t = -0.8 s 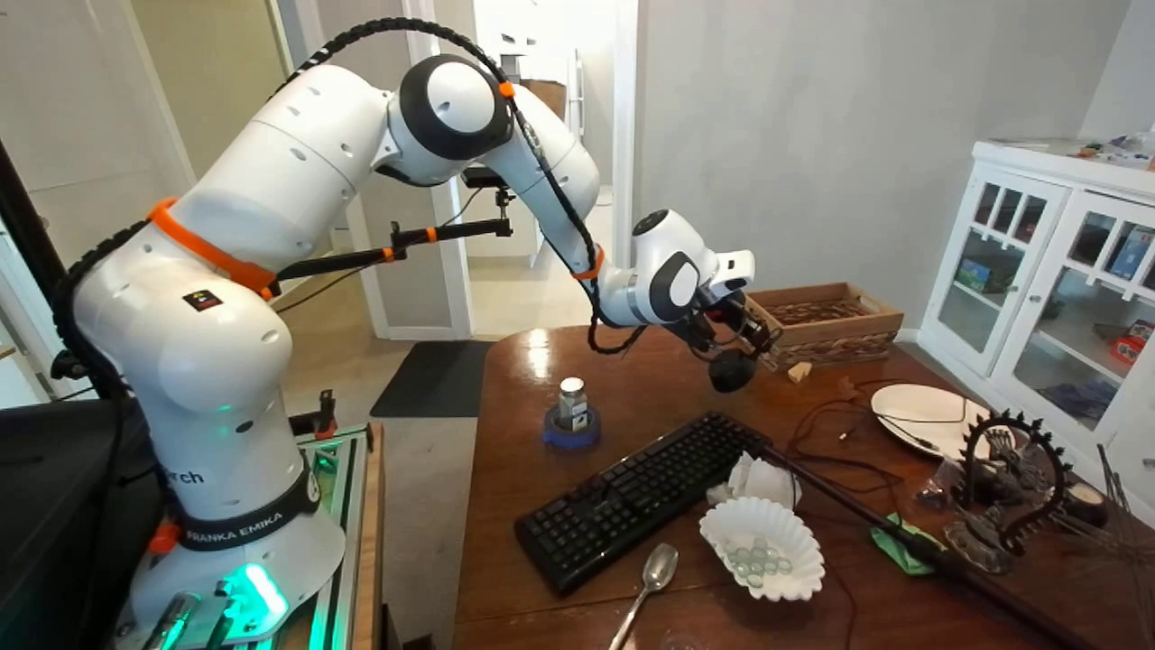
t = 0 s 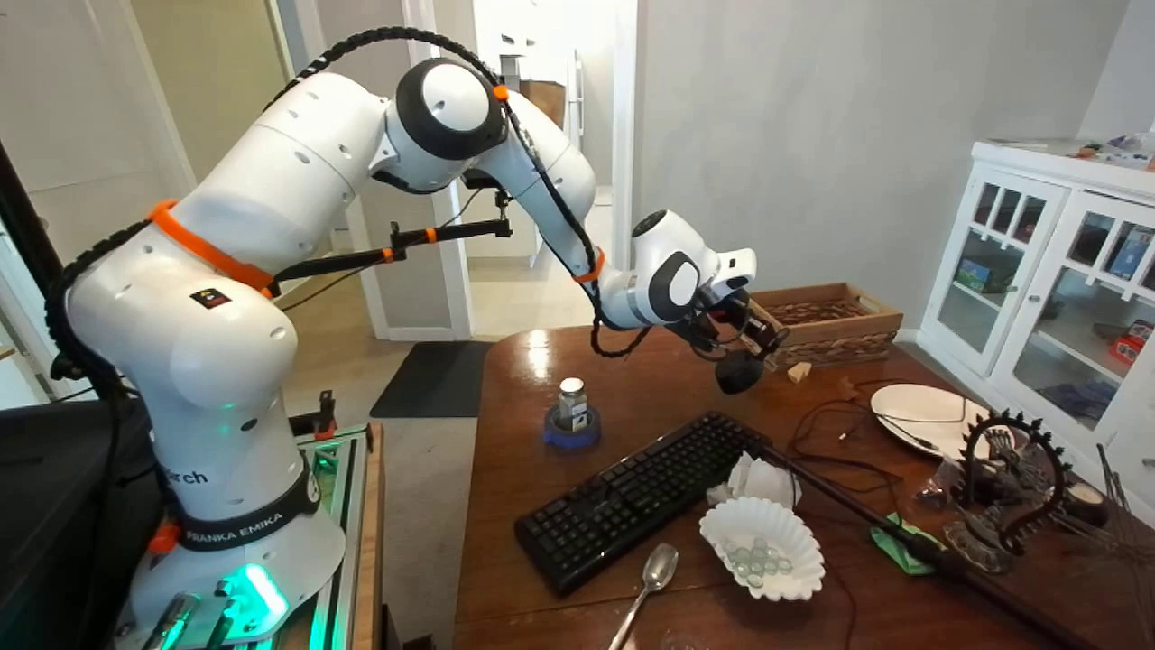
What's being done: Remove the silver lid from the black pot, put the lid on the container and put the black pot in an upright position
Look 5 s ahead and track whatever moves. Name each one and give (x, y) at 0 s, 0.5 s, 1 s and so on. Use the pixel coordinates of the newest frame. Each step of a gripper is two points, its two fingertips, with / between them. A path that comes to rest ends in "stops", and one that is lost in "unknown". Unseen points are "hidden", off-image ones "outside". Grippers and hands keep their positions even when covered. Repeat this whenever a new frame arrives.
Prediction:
small black pot: (738, 372) (744, 372) (745, 372) (758, 371) (766, 392) (764, 421) (755, 442) (751, 447) (739, 443) (731, 450) (728, 465)
gripper: (775, 347)/(767, 344) (776, 348)/(768, 345) (780, 347)/(772, 343) (787, 346)/(779, 342) (821, 355)/(814, 351) (806, 402)/(799, 399) (802, 428)/(796, 425) (806, 434)/(799, 434) (790, 431)/(779, 433) stops

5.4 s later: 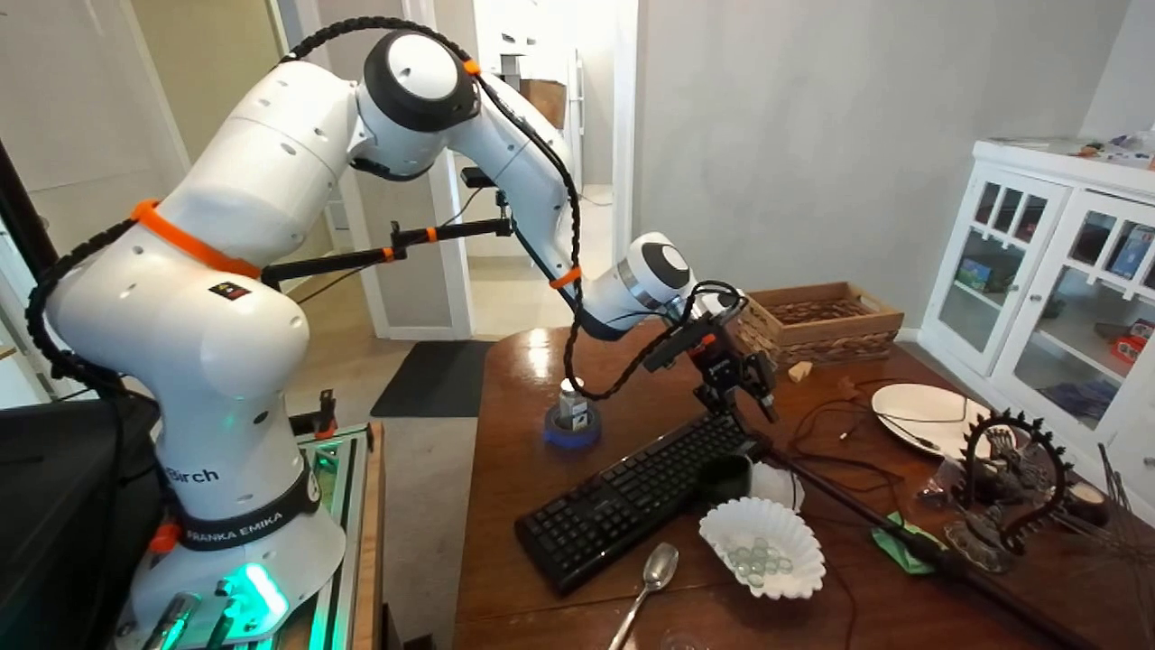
small black pot: (725, 477) (732, 485) (733, 486) (733, 486) (733, 486) (737, 485) (741, 484) (746, 474) (714, 429) (675, 387) (661, 382)
green cloth: (906, 545) (906, 545) (906, 545) (906, 545) (907, 546) (914, 548) (920, 550) (941, 559) stops
gripper: (774, 420)/(750, 431) (764, 410)/(720, 418) (764, 433)/(722, 421) (787, 474)/(743, 453) (771, 489)/(734, 468) (757, 499)/(746, 492) (763, 497)/(754, 491) (763, 482)/(762, 481) (742, 432)/(741, 431) (685, 394)/(684, 393) (672, 384)/(671, 384)

